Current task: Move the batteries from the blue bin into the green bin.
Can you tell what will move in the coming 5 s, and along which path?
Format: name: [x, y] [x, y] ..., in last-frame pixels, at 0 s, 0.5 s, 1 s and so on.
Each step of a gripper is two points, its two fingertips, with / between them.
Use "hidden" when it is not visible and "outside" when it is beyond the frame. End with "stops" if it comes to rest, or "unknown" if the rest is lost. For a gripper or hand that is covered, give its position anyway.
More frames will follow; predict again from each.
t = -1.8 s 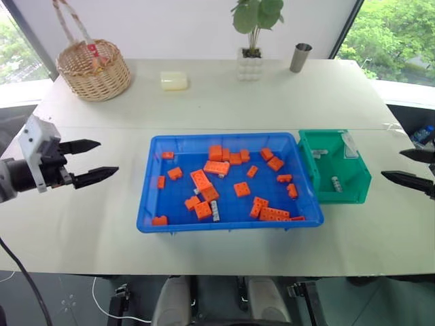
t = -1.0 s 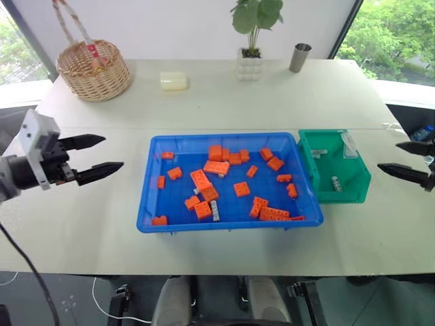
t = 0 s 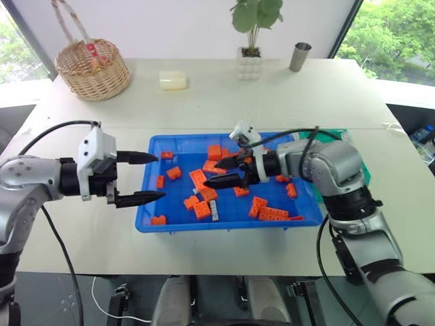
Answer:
grey battery: [203, 189] [201, 189] [194, 194] [192, 194] [191, 194] [191, 194] [205, 181] [239, 150] [292, 163] [322, 182] hidden
long orange brick: [201, 181] [199, 180] [190, 176] [185, 169] [183, 166] [183, 166] [184, 166] [187, 165] stops
square orange brick: [209, 194] [208, 194] [207, 198] [205, 199] [205, 199] [215, 198] [228, 198] [231, 198] stops
left gripper: [159, 159]/[167, 194] [160, 159]/[169, 195] [158, 160]/[168, 196] [159, 158]/[169, 194] [160, 158]/[169, 193] [160, 158]/[169, 194] [162, 157]/[172, 193] [167, 159]/[176, 194] [175, 158]/[183, 192] [179, 157]/[186, 192] [176, 159]/[184, 194]
right gripper: [213, 166]/[203, 183] [199, 181]/[194, 186] [200, 179]/[195, 185] [193, 172]/[189, 183] [190, 174]/[188, 190] [193, 180]/[192, 199] [208, 173]/[208, 188] [240, 147]/[240, 155] [305, 149]/[295, 157] [294, 147]/[285, 165] [238, 166]/[246, 191]

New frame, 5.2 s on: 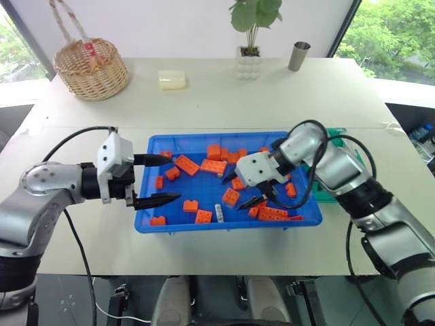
grey battery: hidden hidden hidden hidden [324, 184] [326, 183] hidden hidden hidden [335, 185] [335, 185]
grey battery: [220, 213] [220, 213] [220, 213] [215, 204] [289, 120] [317, 152] hidden hidden hidden [320, 153] [320, 153]
grey battery: [224, 170] [224, 170] [224, 170] hidden [224, 170] [224, 170] [224, 170] [224, 170] [210, 169] [188, 167] [230, 162]
long orange brick: [215, 166] [215, 166] [215, 166] [215, 166] [215, 166] [215, 166] [215, 166] [215, 166] [207, 166] [197, 166] [192, 164]
left gripper: [173, 160]/[182, 195] [172, 160]/[182, 195] [171, 158]/[181, 193] [173, 152]/[184, 187] [175, 154]/[185, 189] [178, 148]/[186, 181] [178, 150]/[187, 184] [177, 150]/[187, 184] [174, 151]/[185, 183] [171, 154]/[185, 183] [170, 151]/[184, 180]
right gripper: [222, 183]/[237, 209] [210, 200]/[231, 218] [206, 209]/[232, 221] [209, 203]/[214, 209] [287, 116]/[285, 123] [330, 138]/[311, 154] [255, 149]/[242, 165] [224, 156]/[215, 173] [206, 159]/[197, 176] [183, 159]/[175, 178] [234, 142]/[224, 163]

